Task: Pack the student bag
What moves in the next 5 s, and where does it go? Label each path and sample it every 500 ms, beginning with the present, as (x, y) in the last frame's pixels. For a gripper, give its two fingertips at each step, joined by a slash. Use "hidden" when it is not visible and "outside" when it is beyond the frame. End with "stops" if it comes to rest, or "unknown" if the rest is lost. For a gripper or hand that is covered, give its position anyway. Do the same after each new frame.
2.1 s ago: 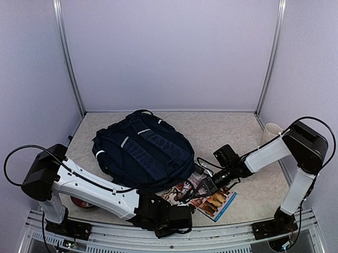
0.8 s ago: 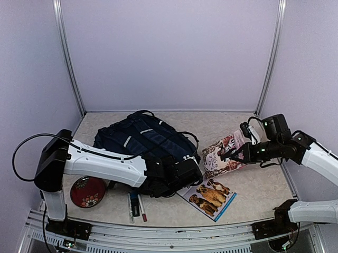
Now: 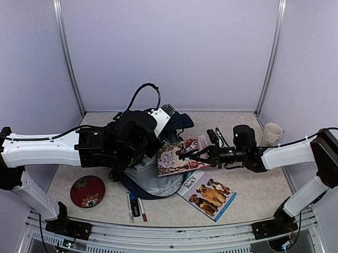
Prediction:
navy blue backpack: (148, 153) (148, 153) (147, 152) (144, 150) (141, 148) (145, 151) (147, 152) stops
pink illustrated book: (184, 155) (173, 148) (176, 138) (167, 140) (158, 143) hidden hidden hidden hidden hidden hidden
book with dogs on the cover: (206, 193) (206, 193) (206, 193) (206, 193) (206, 193) (206, 193) (207, 194) (209, 194) (212, 188) (223, 165) (225, 156)
robot's left gripper: (156, 128)/(158, 129) (155, 125)/(157, 127) (151, 120)/(153, 122) (149, 116)/(152, 118) (141, 114)/(143, 115) (174, 146)/(184, 169) (186, 205)/(188, 219) (191, 197)/(193, 211) (188, 197)/(190, 210) (185, 159)/(197, 185) (163, 160)/(172, 181)
robot's right gripper: (193, 156)/(193, 156) (182, 150)/(182, 151) (185, 141)/(185, 141) (152, 133)/(158, 138) (162, 158)/(179, 157) (212, 174)/(228, 173) (206, 180)/(217, 178) (206, 186)/(212, 186) (210, 185)/(211, 185) (233, 153)/(234, 153) (229, 153)/(229, 153)

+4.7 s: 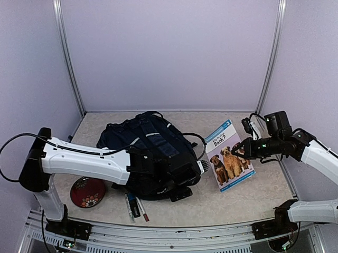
book with dogs on the cover: (228, 155) (223, 157) (212, 163) (180, 170) (163, 157) (153, 150) (152, 150) (148, 151) (147, 162) (146, 171) (142, 175)
robot's left gripper: (176, 164)/(186, 188) (165, 165)/(168, 170) (150, 129)/(151, 130) (151, 128)/(153, 130) (152, 126)/(154, 128) (147, 123)/(149, 125) (143, 123)/(145, 125) (146, 125)/(148, 126) (147, 129)/(148, 130) (147, 131)/(149, 133) (148, 132)/(150, 134)
robot's right gripper: (233, 152)/(233, 152) (228, 152)/(229, 153) (222, 166)/(222, 166) (181, 157)/(181, 158) (160, 140)/(160, 140) (155, 137)/(165, 140) (171, 150)/(182, 151) (163, 163)/(164, 163) (161, 148)/(164, 150) (176, 148)/(186, 150) (174, 169)/(184, 165)

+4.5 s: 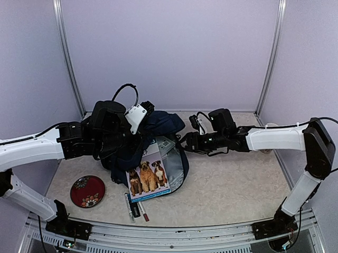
book with dogs on the cover: (146, 171) (143, 175) (139, 179) (152, 169) (150, 157) (145, 145) (149, 141) (154, 149) (149, 149) (151, 138) (153, 137)
robot's left gripper: (147, 131)/(149, 133) (148, 132)/(150, 134) (149, 132)/(151, 134) (147, 131)/(149, 132) (146, 121)/(148, 123) (148, 121)/(150, 124) (147, 121)/(149, 123) (143, 113)/(145, 115) (147, 116)/(149, 118) (146, 116)/(148, 118) (147, 122)/(149, 124)
robot's right gripper: (176, 146)/(185, 148) (175, 170)/(185, 167) (156, 183)/(165, 179) (167, 172)/(167, 172) (173, 156)/(173, 156) (159, 144)/(159, 144) (157, 137)/(157, 138) (174, 153)/(174, 153) (165, 149)/(165, 150) (162, 135)/(166, 144) (180, 128)/(186, 134)

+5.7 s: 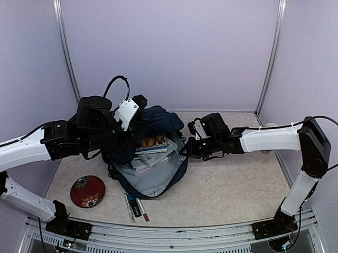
navy blue backpack: (144, 149) (168, 127) (188, 125) (184, 122) (180, 119) (176, 116) (177, 116) (177, 116) (171, 118) (176, 121) (176, 121)
book with dogs on the cover: (151, 138) (158, 130) (181, 140) hidden hidden hidden (184, 124) (182, 125) (175, 126) hidden hidden
robot's left gripper: (142, 124)/(144, 126) (144, 103)/(146, 104) (167, 104)/(168, 106) (160, 79)/(162, 79) (156, 75)/(158, 75) (153, 75)/(155, 74) (152, 75)/(155, 75) (150, 75)/(152, 75) (137, 75)/(141, 74) (138, 70)/(154, 74) (138, 110)/(149, 122)
robot's right gripper: (181, 152)/(181, 152) (192, 97)/(193, 97) (199, 83)/(199, 83) (193, 76)/(205, 77) (208, 82)/(217, 75) (188, 140)/(193, 116) (198, 154)/(200, 126) (203, 141)/(202, 135) (195, 136)/(195, 136) stops

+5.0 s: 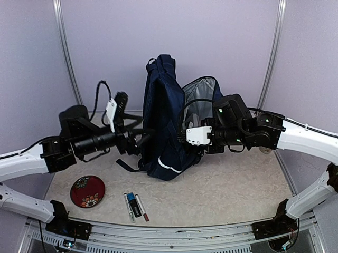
navy blue backpack: (176, 121) (179, 122) (187, 126) (195, 131) (201, 146) (204, 156) (204, 156) (202, 156) (202, 155) (201, 155) (199, 152)
robot's left gripper: (142, 119)/(153, 131) (162, 144)/(175, 153) (161, 153)/(171, 159) (170, 159)/(170, 159) (177, 158)/(177, 158) (180, 156)/(180, 156) (177, 154)/(177, 154) (175, 151)/(175, 151) (174, 151)/(174, 151) (174, 149)/(174, 149) (173, 149)/(173, 149)
robot's right gripper: (194, 137)/(194, 137) (193, 137)/(193, 137) (196, 138)/(196, 137) (200, 145)/(204, 131) (213, 150)/(220, 145) (194, 190)/(194, 183) (189, 170)/(192, 164) (193, 170)/(193, 161) (188, 163)/(188, 154) (189, 160)/(188, 152) (191, 154)/(190, 150)

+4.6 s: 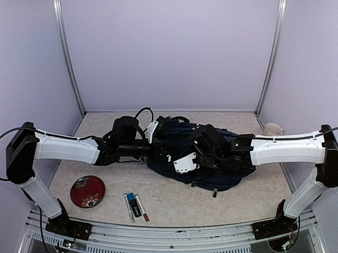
navy blue backpack: (201, 154) (198, 151) (197, 151) (197, 151) (198, 151) (198, 151) (197, 151) (186, 151) (169, 150) (163, 149) (164, 149)
robot's left gripper: (174, 149)/(174, 149) (172, 148)/(172, 148) (168, 147)/(168, 147) (171, 150)/(171, 150) (172, 150)/(172, 150) (173, 151)/(173, 151) (173, 152)/(173, 152) (159, 145)/(159, 145) (133, 137)/(133, 137) (165, 139)/(172, 158) (181, 154)/(181, 162)
robot's right gripper: (191, 159)/(189, 152) (191, 152)/(191, 151) (210, 165)/(209, 161) (192, 166)/(197, 163) (190, 162)/(196, 161) (189, 158)/(194, 158) (192, 158)/(193, 158) (208, 158)/(209, 158) (204, 161)/(205, 161) (199, 170)/(200, 170) (199, 172)/(200, 172)

